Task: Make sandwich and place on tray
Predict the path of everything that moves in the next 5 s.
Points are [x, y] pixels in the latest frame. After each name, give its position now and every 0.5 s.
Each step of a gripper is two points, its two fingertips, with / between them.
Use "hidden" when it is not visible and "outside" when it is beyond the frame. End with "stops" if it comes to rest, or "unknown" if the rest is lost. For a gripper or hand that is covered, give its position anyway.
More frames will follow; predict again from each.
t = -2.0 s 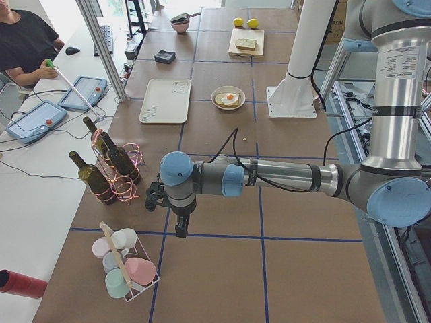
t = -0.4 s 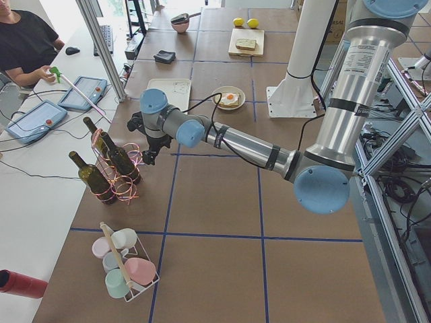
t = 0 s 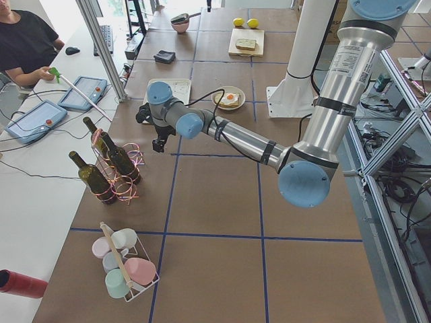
reacher stick with green handle: [84, 96] [84, 94] [84, 92] [85, 93] [86, 93] [83, 94] [76, 96] [72, 100] [70, 104] [71, 103] [71, 101]
robot's left gripper: [163, 151]/[174, 136] [174, 138]/[180, 122] [182, 131]/[187, 115] stops
robot's right gripper: [210, 14]/[211, 10] [223, 26]/[225, 22] [237, 30]/[238, 26] [244, 38]/[245, 33] [246, 42]/[248, 36] [248, 42]/[249, 38] [248, 43]/[249, 39] [249, 43]/[249, 40] [249, 43]/[250, 42] [249, 43]/[250, 42] [246, 41]/[246, 40]

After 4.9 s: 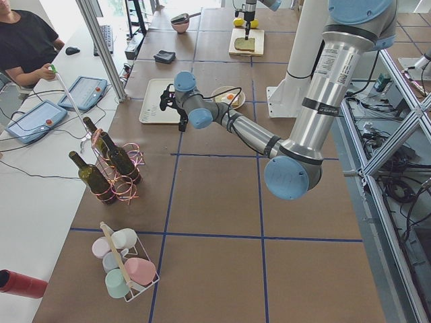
plain bread slice: [244, 44] [234, 37] [225, 44] [219, 62] [226, 86] [225, 93] stops
robot's left gripper: [184, 130]/[188, 114] [184, 130]/[188, 114] [183, 131]/[188, 115] [184, 131]/[188, 115] [184, 131]/[188, 115] [184, 132]/[188, 116] [184, 132]/[189, 116] [187, 128]/[191, 112] [201, 116]/[203, 101] [219, 112]/[219, 102] [228, 112]/[228, 106]
robot's right gripper: [247, 41]/[247, 41] [239, 33]/[239, 33] [223, 38]/[223, 38] [221, 62]/[221, 61] [227, 82]/[227, 82] [227, 89]/[227, 89] [227, 91]/[227, 90] [221, 87]/[223, 83] [214, 77]/[216, 71] [207, 63]/[208, 57] [203, 52]/[203, 47]

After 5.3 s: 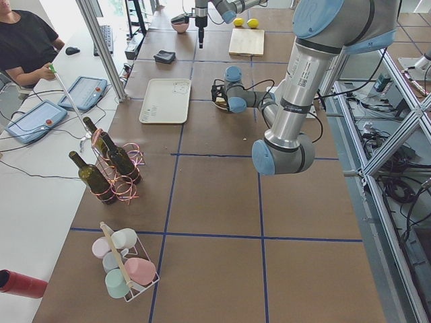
plain bread slice: [226, 96] [226, 96] [226, 96] hidden hidden [183, 88] [170, 92] [165, 95] stops
round plate with egg on toast: [228, 98] [228, 98] [228, 96] [225, 90] [207, 89] [187, 89] [173, 93] [167, 95] stops
robot's left gripper: [229, 112]/[229, 107] [229, 112]/[229, 109] [230, 109]/[230, 108] [226, 101]/[226, 100] [214, 98]/[214, 97] [197, 99]/[197, 98] [183, 103]/[182, 102] [178, 105]/[177, 104] [178, 107]/[176, 104] [176, 112]/[171, 101] [179, 115]/[174, 100]
robot's right gripper: [202, 50]/[202, 44] [202, 47]/[202, 42] [201, 43]/[201, 37] [202, 33]/[200, 27] [203, 24]/[200, 18] [208, 17]/[206, 11] [206, 13]/[204, 7] stops

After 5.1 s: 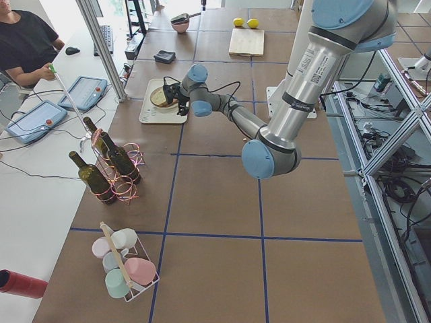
robot's left gripper: [179, 115]/[174, 99] [173, 120]/[169, 103] [163, 144]/[167, 128] [151, 162]/[161, 147] [144, 181]/[160, 166] [152, 200]/[167, 184] [160, 216]/[173, 198] [170, 230]/[181, 209] [178, 233]/[187, 210] [177, 232]/[186, 208] [177, 230]/[185, 206]
robot's right gripper: [205, 12]/[204, 7] [205, 12]/[204, 7] [205, 12]/[204, 6] [205, 11]/[204, 6] [205, 11]/[204, 6] [205, 11]/[204, 6] [205, 11]/[204, 6] [208, 12]/[207, 7] [211, 9]/[210, 5] [210, 3]/outside [213, 2]/outside

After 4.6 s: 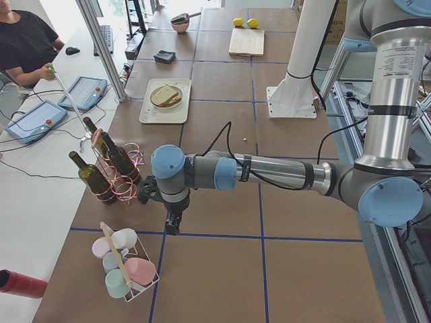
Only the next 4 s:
robot's left gripper: [177, 231]/[185, 208] [178, 229]/[185, 206] [185, 237]/[191, 213] stops
robot's right gripper: [210, 2]/outside [214, 2]/outside [217, 3]/outside stops

